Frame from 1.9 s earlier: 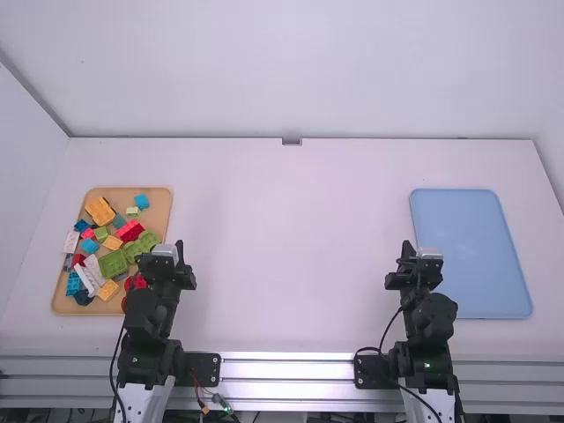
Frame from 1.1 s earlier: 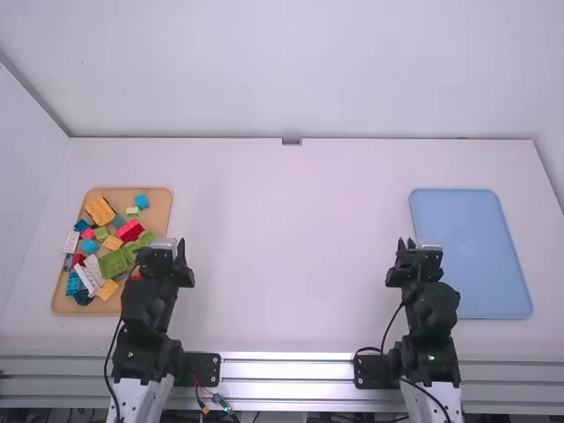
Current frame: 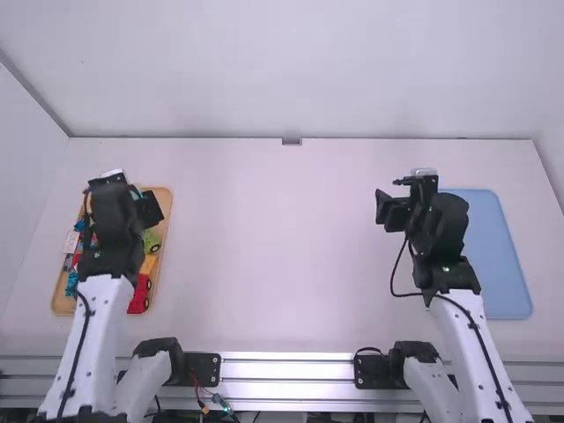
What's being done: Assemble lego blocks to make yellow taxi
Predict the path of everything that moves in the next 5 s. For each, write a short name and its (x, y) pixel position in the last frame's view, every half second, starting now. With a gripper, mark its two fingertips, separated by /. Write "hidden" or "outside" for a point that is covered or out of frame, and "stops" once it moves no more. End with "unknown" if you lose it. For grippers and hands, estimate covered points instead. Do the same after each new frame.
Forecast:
yellow wheeled car base: hidden (100, 211) (100, 211) (100, 211) (100, 211) (100, 212) (100, 212) (100, 206) (129, 186) (250, 207) (285, 250)
robot's left gripper: (115, 208)/(148, 197) (75, 205)/(109, 182) (74, 212)/(104, 188) (84, 218)/(113, 197) (89, 220)/(116, 199) (91, 224)/(118, 204) (95, 223)/(114, 209) (95, 220)/(112, 208) (116, 188)/(137, 181) (232, 208)/(246, 222) (277, 237)/(279, 257)
robot's right gripper: (378, 192)/(410, 189) (367, 177)/(404, 173) (364, 175)/(402, 170) (364, 177)/(401, 173) (363, 178)/(400, 173) (363, 178)/(400, 174) (363, 179)/(400, 174) (363, 179)/(400, 174) (363, 178)/(400, 173) (363, 178)/(400, 174) (363, 182)/(399, 178)

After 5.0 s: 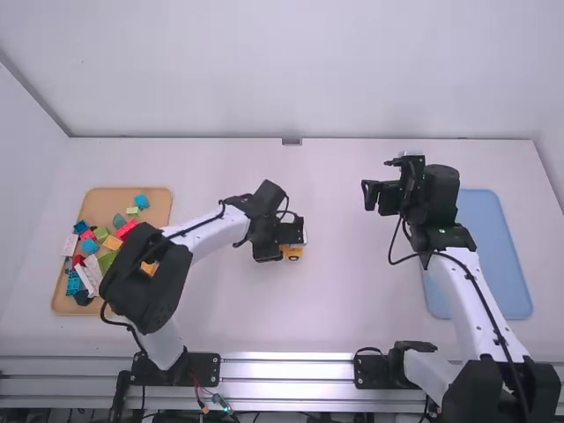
robot's left gripper: (277, 237)/(279, 257) (281, 238)/(283, 258) (274, 238)/(279, 270) (224, 195)/(250, 218) (107, 236)/(141, 214) (80, 260)/(105, 228) (92, 250)/(111, 229) (102, 254)/(115, 238) (106, 260)/(120, 243) (116, 257)/(127, 243) (116, 254)/(123, 245)

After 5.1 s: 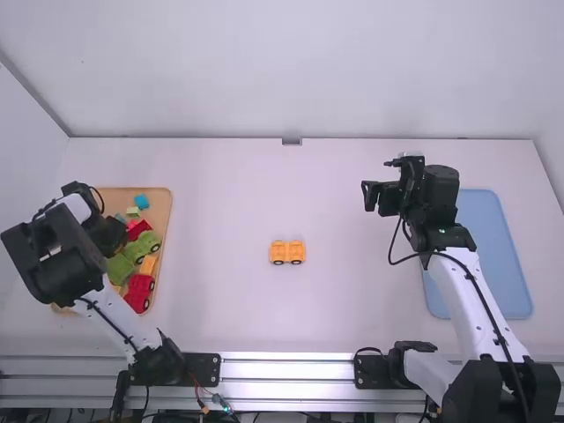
small yellow brick: hidden hidden (207, 182) (257, 189) (272, 194) (278, 197) (278, 199) (276, 200) (312, 203) hidden hidden
robot's left gripper: (115, 254)/(123, 245) (108, 237)/(115, 229) (154, 190)/(162, 186) (255, 190)/(258, 195) (280, 197)/(282, 205) (281, 206)/(281, 214) (281, 204)/(282, 211) (280, 195)/(283, 220) (267, 196)/(282, 215) (247, 189)/(271, 206) (241, 196)/(249, 228)
robot's right gripper: (363, 183)/(399, 179) (360, 182)/(396, 178) (314, 173)/(341, 159) (288, 192)/(296, 170) (280, 208)/(281, 188) (276, 206)/(276, 193) (276, 204)/(276, 194) (274, 203)/(274, 197) (307, 190)/(313, 189) (325, 220)/(332, 215) (323, 248)/(326, 240)

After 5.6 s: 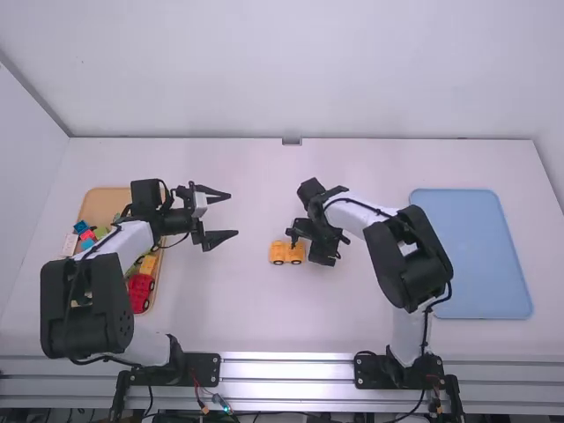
small yellow brick: hidden (331, 249) (331, 249) (331, 249) (331, 250) (330, 251) (324, 251) (300, 248) stops
robot's left gripper: (231, 196)/(238, 230) (250, 214)/(254, 250) (260, 222)/(264, 258) (261, 224)/(264, 260) (261, 225)/(264, 261) (261, 225)/(264, 261) (270, 228)/(272, 262) (283, 233)/(283, 265) (286, 239)/(286, 260) stops
robot's right gripper: (324, 262)/(330, 234) (321, 253)/(329, 222) (330, 266)/(336, 234) (328, 265)/(337, 233) (327, 261)/(333, 237) (327, 256)/(329, 247) (324, 254)/(326, 245) (299, 255)/(298, 246) (295, 255)/(295, 246) stops

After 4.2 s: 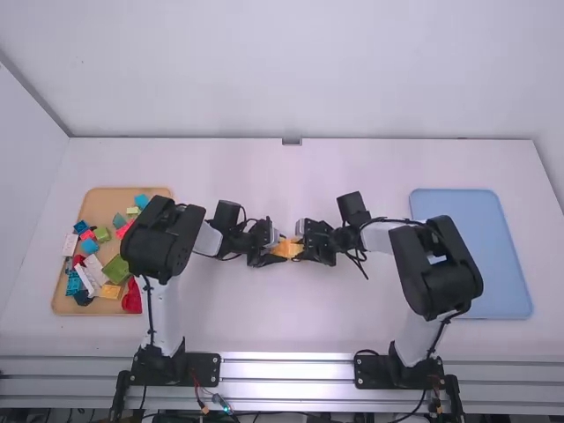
robot's right gripper: (296, 256)/(297, 247) (295, 251)/(295, 242) (297, 253)/(298, 244) (297, 253)/(297, 244) (296, 257)/(297, 240) (296, 254)/(297, 243) (295, 254)/(296, 243) (291, 254)/(292, 245) (294, 255)/(296, 233) (293, 248)/(293, 248) (294, 249)/(294, 249)

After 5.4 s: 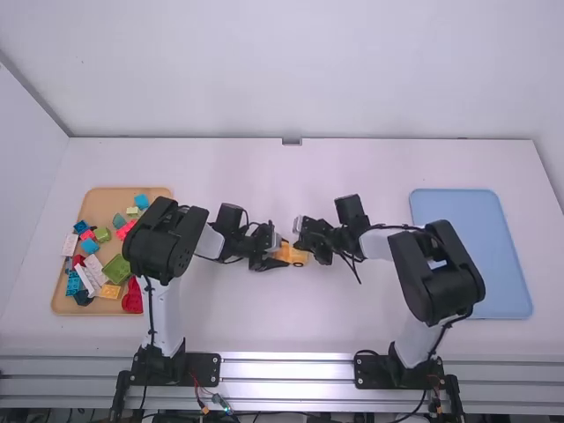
robot's left gripper: (288, 244)/(288, 263) (287, 242)/(288, 263) (284, 235)/(287, 265) (226, 213)/(245, 233) (119, 269)/(140, 238) (94, 308)/(105, 278) (99, 309)/(107, 287) (106, 297)/(115, 277) (108, 297)/(117, 278) (114, 298)/(122, 280) (117, 296)/(122, 286)
robot's right gripper: (296, 246)/(296, 246) (305, 238)/(316, 208) (308, 236)/(320, 208) (308, 235)/(321, 206) (308, 232)/(321, 203) (308, 223)/(323, 196) stops

